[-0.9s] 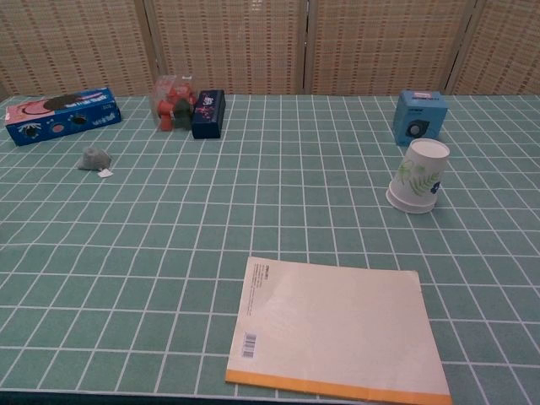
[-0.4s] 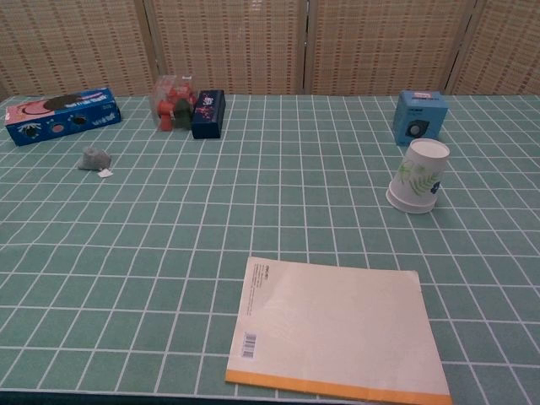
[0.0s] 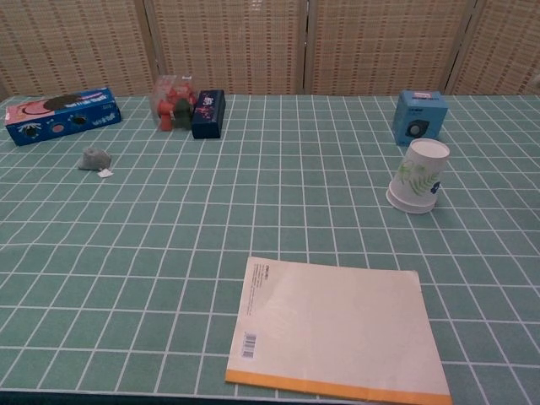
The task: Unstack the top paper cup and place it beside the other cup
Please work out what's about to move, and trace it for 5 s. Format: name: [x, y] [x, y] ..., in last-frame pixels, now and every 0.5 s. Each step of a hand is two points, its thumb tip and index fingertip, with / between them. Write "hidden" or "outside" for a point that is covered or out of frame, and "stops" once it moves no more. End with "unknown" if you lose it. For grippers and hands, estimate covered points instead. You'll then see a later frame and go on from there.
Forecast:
white paper cup with green leaf pattern: [419, 173] [419, 173] [419, 173] [419, 173] [419, 173] [419, 173] [418, 169] [418, 138] [470, 102] [516, 130] [497, 166]
white paper cup with blue flower pattern: [417, 180] [417, 180] [417, 180] [417, 180] [417, 180] [417, 180] [413, 176] [406, 177] stops
five-fingered robot hand: outside [526, 150]/[467, 75] [476, 155]/[431, 90] [451, 165]/[413, 114] [443, 166]/[410, 127] [437, 169]/[408, 138] [431, 164]/[411, 140] [434, 131]/[416, 103] [491, 91]/[469, 64] [536, 116]/[517, 94] [514, 158]/[493, 135]

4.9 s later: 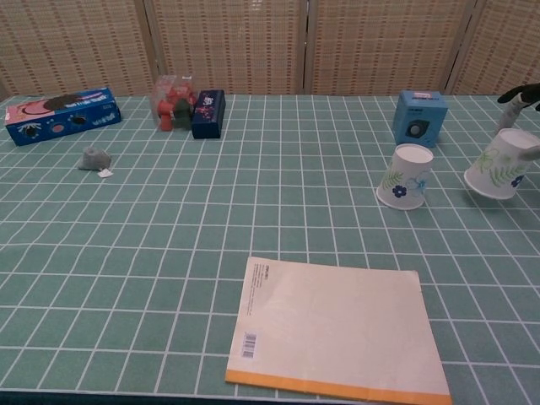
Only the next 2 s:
white paper cup with green leaf pattern: [501, 165] [478, 173] stops
five-fingered robot hand: [519, 156]/[498, 133] [494, 165]/[476, 143] [488, 170]/[469, 148] [505, 140]/[465, 92] outside

